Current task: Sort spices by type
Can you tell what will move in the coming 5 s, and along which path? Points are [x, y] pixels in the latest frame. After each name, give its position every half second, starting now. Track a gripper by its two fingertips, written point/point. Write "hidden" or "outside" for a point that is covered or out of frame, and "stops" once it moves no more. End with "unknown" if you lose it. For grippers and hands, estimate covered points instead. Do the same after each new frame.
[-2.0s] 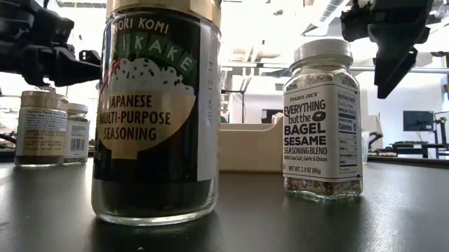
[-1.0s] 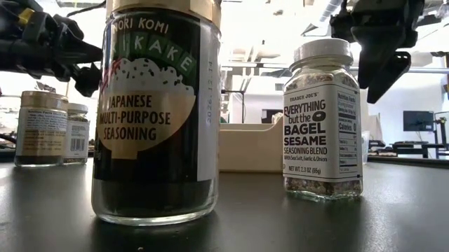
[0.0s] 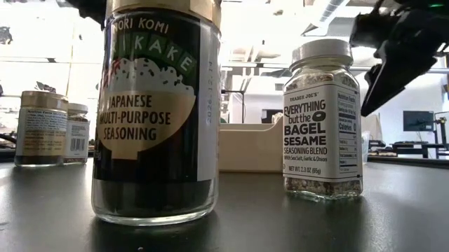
red-lidded spice tin: hidden hidden hidden hidden hidden hidden hidden hidden [234, 122] [240, 102] [250, 69]
robot's left gripper: [160, 54]/[166, 36] [209, 46]/[221, 32] [230, 68]/[238, 59] [234, 92]/[227, 93] [233, 119]/[221, 123] [238, 123]/[226, 129] [240, 132]/[228, 138] [233, 136]/[225, 139] [235, 127]/[228, 131] [241, 75]/[241, 74] [246, 69]/[247, 65]
robot's right gripper: [369, 103]/[361, 115] [355, 89]/[341, 105] [349, 91]/[338, 109] [330, 85]/[328, 106] [321, 87]/[323, 107] [321, 87]/[323, 107] [321, 87]/[324, 107] [321, 88]/[323, 107] [323, 86]/[324, 106] [325, 86]/[325, 106] [332, 85]/[329, 105]

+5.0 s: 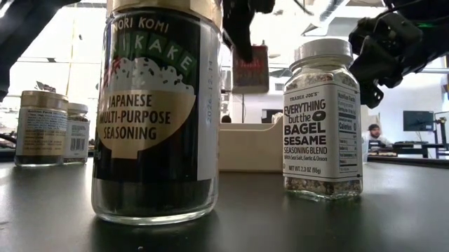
red-lidded spice tin: [250, 69] [244, 121] [245, 138] [246, 142] [248, 142] stops
robot's left gripper: [246, 69]/[247, 65] [247, 119]/[249, 120] [244, 131]/[243, 133] [252, 128]/[251, 131] [259, 126]/[258, 128] [259, 125]/[260, 128] [258, 125]/[258, 129] [257, 107]/[261, 107] [227, 80]/[239, 71] [186, 60]/[198, 47] [111, 74]/[123, 61]
robot's right gripper: [332, 85]/[329, 105] [336, 84]/[331, 105] [335, 84]/[331, 105] [331, 86]/[329, 106] [331, 86]/[329, 106] [330, 84]/[328, 105] [330, 84]/[328, 105] [334, 85]/[330, 106] [347, 91]/[338, 111] [356, 89]/[344, 110] [336, 93]/[336, 116]

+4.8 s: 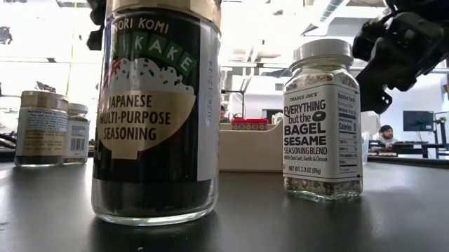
gold-lidded furikake jar: [41, 129] [41, 129] [41, 129] [41, 129] [41, 129] [41, 129] [42, 129] [43, 129] [44, 128] [48, 125] [51, 124]
robot's left gripper: [134, 73]/[148, 58] [103, 68]/[115, 54] [109, 66]/[121, 53] [108, 67]/[125, 50] [77, 76]/[102, 63] [49, 84]/[77, 80] [30, 101]/[61, 100] [37, 111]/[67, 105] [33, 110]/[62, 105] [34, 110]/[76, 105] [38, 104]/[87, 101]
robot's right gripper: [345, 91]/[339, 113] [329, 96]/[333, 118] [324, 100]/[330, 120] [324, 100]/[330, 120] [324, 100]/[330, 120] [324, 101]/[330, 120] [324, 101]/[330, 120] [324, 101]/[330, 120] [324, 101]/[330, 120] [326, 104]/[332, 123] [337, 118]/[342, 133]

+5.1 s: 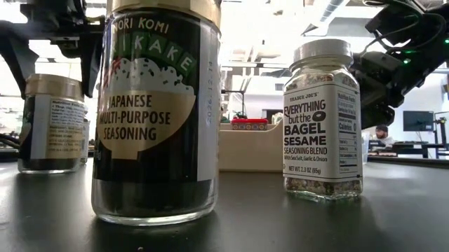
gold-lidded furikake jar: [52, 124] [74, 122] [76, 127] [85, 129] [88, 130] [88, 130] [88, 130] [87, 130] [85, 129] [80, 129] [79, 129]
robot's left gripper: [39, 103]/[88, 100] [54, 102]/[105, 99] [55, 107]/[101, 108] [64, 109]/[106, 109] [74, 111]/[115, 108] [70, 110]/[112, 109] [70, 110]/[112, 109] [69, 110]/[112, 108] [63, 109]/[107, 109] [60, 109]/[110, 109] [56, 109]/[117, 108]

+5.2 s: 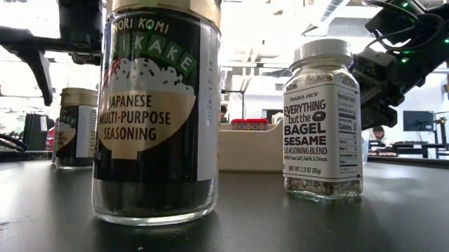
gold-lidded furikake jar: [79, 129] [80, 129] [80, 129] [80, 129] [80, 129] [80, 129] [80, 129] [80, 129] [79, 129] [101, 113] hidden
robot's left gripper: [56, 107]/[116, 106] [70, 63]/[124, 59] [127, 50]/[151, 30] [146, 48]/[149, 32] [150, 47]/[126, 44] [130, 58]/[95, 48] [119, 91]/[76, 82] [106, 111]/[54, 104] [107, 111]/[65, 106] [108, 110]/[77, 105] [148, 51]/[143, 43]
robot's right gripper: [336, 117]/[343, 134] [335, 117]/[343, 134] [335, 116]/[342, 133] [329, 100]/[334, 119] [331, 56]/[340, 76] [360, 68]/[372, 83] [357, 62]/[373, 81] [352, 64]/[369, 82] [350, 65]/[367, 83] [350, 65]/[367, 83] [362, 77]/[375, 87]

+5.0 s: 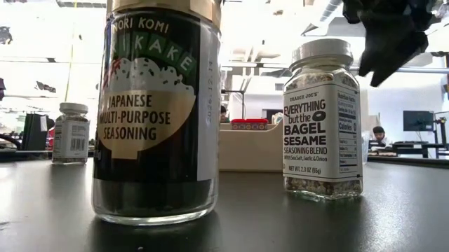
robot's left gripper: [148, 51]/[143, 43] [141, 89]/[141, 85] [142, 107]/[144, 104] [133, 113]/[136, 111] [134, 117]/[136, 115] [129, 119]/[132, 117] [132, 119]/[135, 117] [132, 119]/[136, 117] [131, 119]/[135, 117] [131, 118]/[135, 116] [128, 98]/[137, 92]
robot's right gripper: [362, 77]/[375, 87] [345, 72]/[363, 84] [343, 76]/[364, 87] [338, 78]/[358, 88] [336, 79]/[356, 88] [336, 79]/[356, 89] [336, 79]/[356, 89] [336, 79]/[356, 89] [335, 79]/[356, 88] stops

